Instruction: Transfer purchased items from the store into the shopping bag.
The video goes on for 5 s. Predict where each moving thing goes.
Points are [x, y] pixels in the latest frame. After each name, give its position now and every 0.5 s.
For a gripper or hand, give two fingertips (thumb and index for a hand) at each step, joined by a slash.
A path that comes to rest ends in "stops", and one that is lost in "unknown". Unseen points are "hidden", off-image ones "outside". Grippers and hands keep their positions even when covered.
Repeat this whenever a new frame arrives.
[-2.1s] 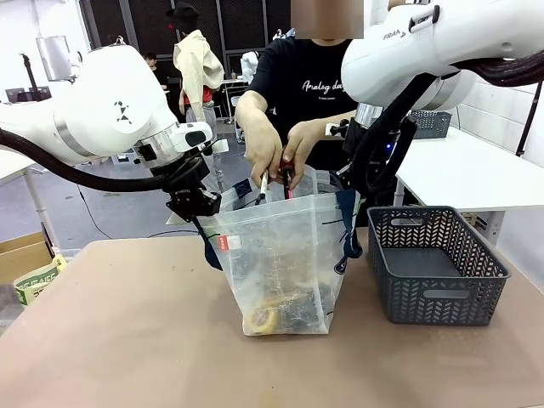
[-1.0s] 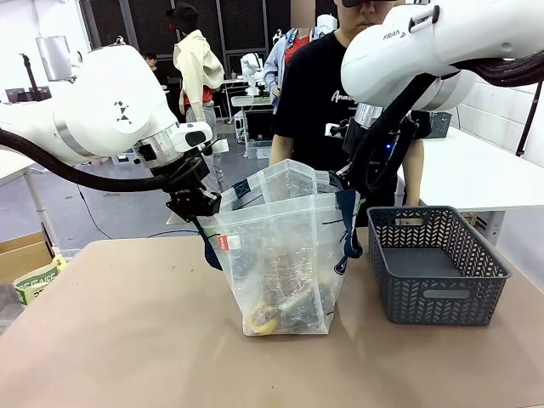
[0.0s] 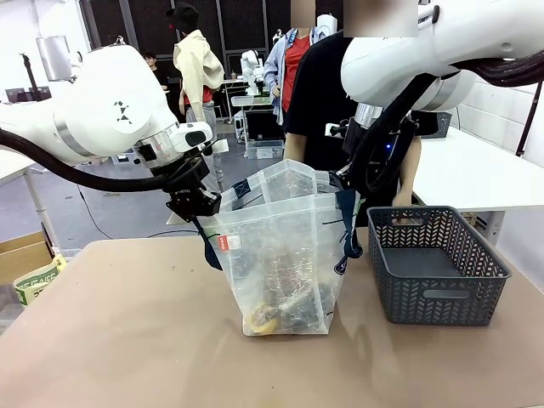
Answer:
dark gray perforated basket: [434, 265] [434, 265] [429, 225] [436, 168] [453, 155] [479, 159] stops
hand on the left: outside outside outside [387, 155]/[398, 164] [432, 149]/[440, 154] [468, 149]/[475, 156] [427, 153]/[432, 159] [363, 215]/[362, 225] [357, 220]/[355, 227] [351, 222]/[348, 229] [357, 220]/[355, 227]
hand on the right: [394, 214]/[400, 223] [401, 208]/[405, 223] [400, 196]/[392, 201] outside outside [439, 143]/[450, 149] [409, 136]/[414, 145] outside outside outside outside
robot's left gripper: [214, 237]/[213, 237] [214, 237]/[213, 237] [214, 237]/[213, 237] [215, 237]/[214, 237] [235, 229]/[234, 229] [254, 223]/[253, 223] [258, 220]/[258, 220] [267, 219]/[267, 219] [274, 218]/[271, 218] [290, 212]/[273, 214] [296, 200]/[269, 208]
robot's right gripper: [351, 214]/[351, 214] [351, 214]/[351, 214] [351, 214]/[351, 214] [350, 214]/[350, 214] [331, 210]/[331, 210] [318, 209]/[317, 209] [315, 209]/[315, 209] [310, 210]/[310, 210] [307, 209]/[307, 209] [305, 207]/[305, 207] [299, 207]/[299, 207]

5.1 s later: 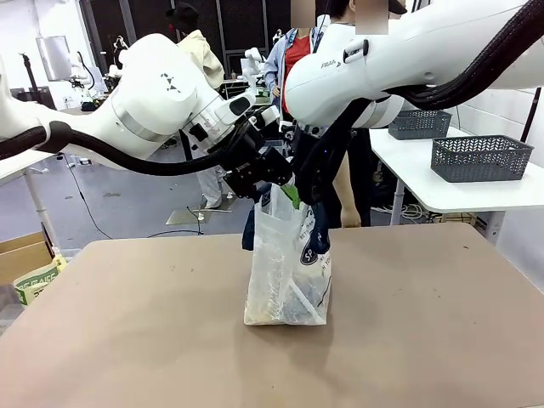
dark gray perforated basket: [420, 124] [419, 125] [418, 131] [438, 140] [446, 141] stops
hand on the left: [359, 220]/[356, 227] [358, 220]/[355, 227] [360, 220]/[357, 227] [362, 220]/[360, 227] [358, 220]/[356, 227] [358, 220]/[355, 227] [359, 221]/[357, 227] [361, 221]/[358, 228] [364, 221]/[361, 228] [363, 221]/[361, 228] [341, 214]/[341, 223]
hand on the right: outside outside [409, 127]/[412, 122] [421, 136]/[426, 130] [408, 132]/[414, 124] outside outside outside outside outside outside
robot's left gripper: [297, 199]/[269, 208] [298, 203]/[271, 211] [305, 209]/[277, 215] [306, 208]/[277, 213] [307, 204]/[275, 210] [305, 204]/[273, 211] [308, 200]/[275, 208] [309, 205]/[275, 217] [314, 212]/[280, 222] [314, 216]/[280, 226] [314, 220]/[289, 228]
robot's right gripper: [297, 208]/[297, 208] [291, 209]/[291, 209] [287, 211]/[287, 211] [287, 212]/[286, 212] stops

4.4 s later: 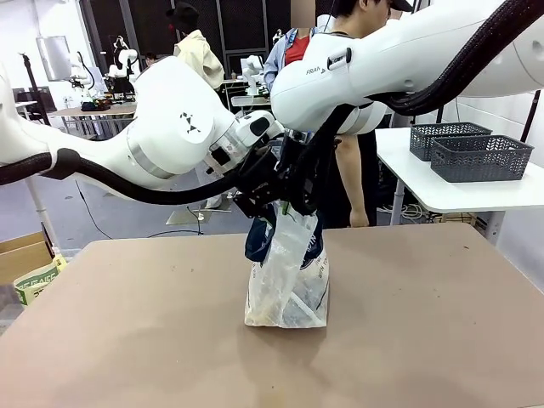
hand on the left: [367, 222]/[365, 229] [345, 216]/[345, 224] [323, 209]/[324, 219] [314, 206]/[316, 214] stops
robot's left gripper: [314, 214]/[280, 225] [315, 220]/[287, 230] [307, 217]/[295, 222] [299, 219]/[299, 220] [291, 218]/[291, 218] [293, 215]/[289, 216] [305, 203]/[285, 211] [319, 198]/[285, 214] [323, 206]/[288, 221] [326, 211]/[290, 224] [321, 215]/[291, 224]

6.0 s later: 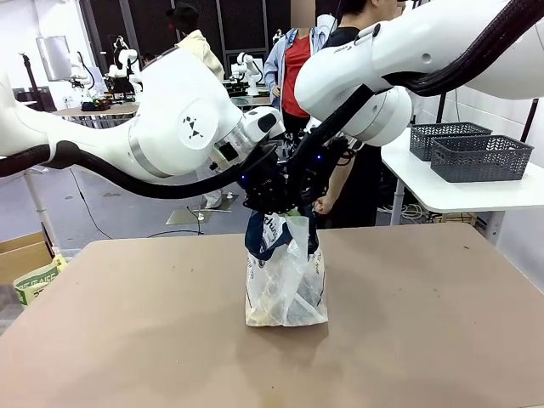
translucent shopping bag with navy handles: [285, 255] [285, 253] [285, 253] [286, 251] [286, 251] [286, 251] [284, 248] [283, 246] [243, 227] [193, 204] [144, 217]
hand on the left: [314, 204]/[316, 212] [314, 205]/[316, 212] [314, 208]/[317, 215] [316, 210]/[320, 219] [317, 211]/[320, 220] [317, 212]/[320, 222] [318, 213]/[322, 223] [319, 214]/[323, 223] [318, 215]/[322, 224] stops
robot's left gripper: [299, 221]/[298, 222] [294, 220]/[293, 220] [295, 220]/[294, 220] [295, 220]/[294, 220] [295, 220]/[294, 220] [296, 220]/[295, 220] [296, 220]/[295, 220] [287, 218]/[286, 218] [233, 190]/[232, 190] [178, 154]/[177, 154] [103, 150]/[102, 149]
robot's right gripper: [279, 210]/[279, 210] [279, 210]/[279, 210] [281, 208]/[280, 208] [303, 196]/[285, 185] [347, 189]/[316, 167] [386, 186]/[366, 174] [401, 183]/[382, 183] stops

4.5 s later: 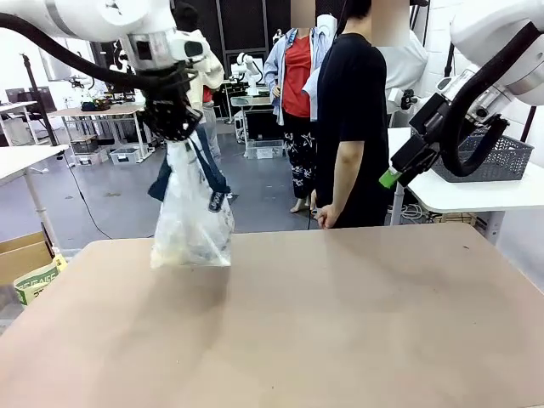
translucent shopping bag with navy handles: [193, 204] [144, 217] [94, 230] [67, 242] [54, 257] [49, 266] [49, 268] stops
hand on the left: [315, 217]/[320, 225] [315, 217]/[320, 225] [315, 217]/[320, 225] [316, 217]/[320, 226] [319, 219]/[322, 227] [316, 224]/[321, 228] [325, 228]/[333, 232] [338, 229]/[346, 235] [348, 229]/[355, 237] [358, 229]/[364, 239] [363, 228]/[368, 239]
robot's left gripper: [178, 154]/[177, 154] [103, 150]/[102, 149] [41, 184]/[40, 184] [4, 195]/[3, 195] outside outside outside outside [9, 224]/outside [18, 194]/outside [33, 178]/outside

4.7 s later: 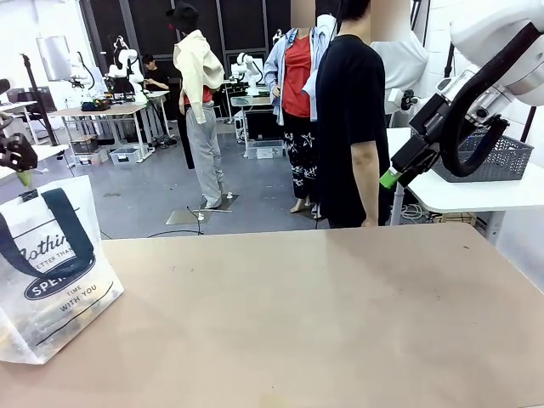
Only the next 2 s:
robot's left gripper: [25, 183]/outside [44, 172]/outside [109, 169]/[71, 176] [124, 178]/[102, 180] [131, 188]/[114, 186]

